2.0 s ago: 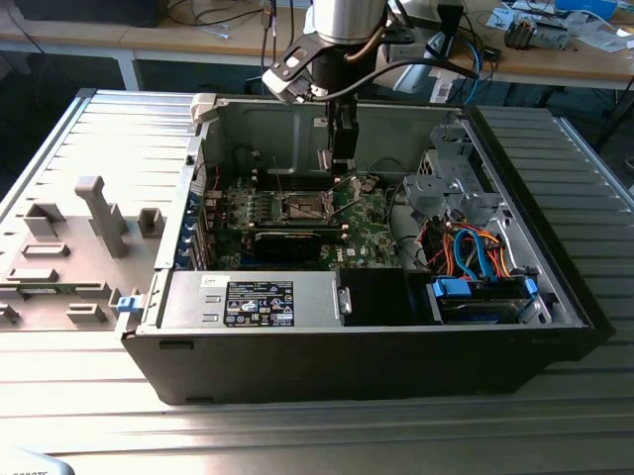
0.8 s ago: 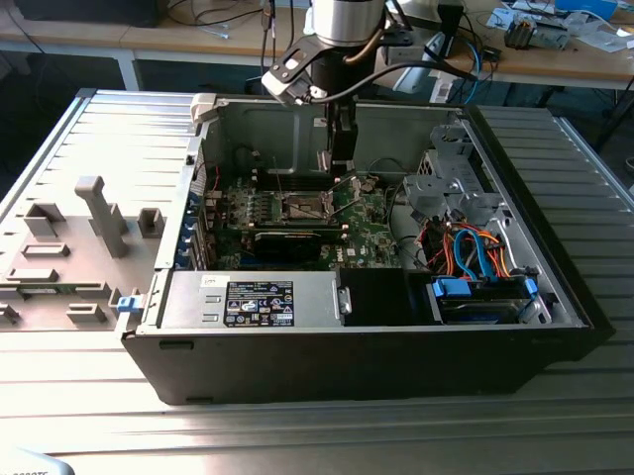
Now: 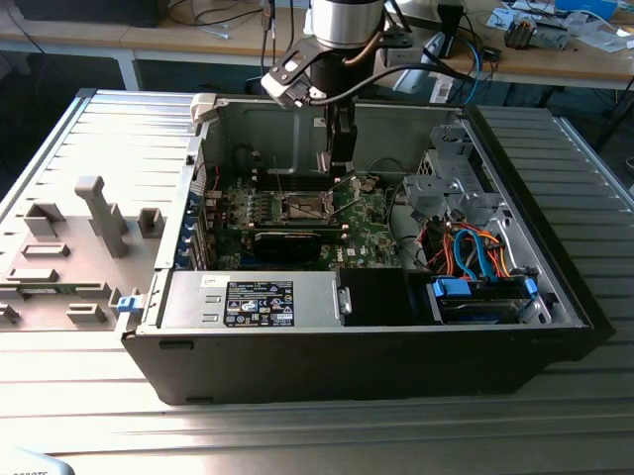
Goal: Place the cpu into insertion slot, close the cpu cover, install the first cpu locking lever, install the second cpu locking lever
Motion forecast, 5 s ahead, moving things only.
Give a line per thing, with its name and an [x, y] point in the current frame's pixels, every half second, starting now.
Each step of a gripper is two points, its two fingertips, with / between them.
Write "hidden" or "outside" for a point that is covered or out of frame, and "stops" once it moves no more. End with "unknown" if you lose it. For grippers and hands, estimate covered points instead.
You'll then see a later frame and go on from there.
gripper: [336, 175]/[334, 156] [336, 177]/[333, 157] [336, 178]/[333, 159] [335, 179]/[333, 159] [334, 185]/[332, 165] [334, 186]/[331, 167] [333, 186]/[330, 167] stops

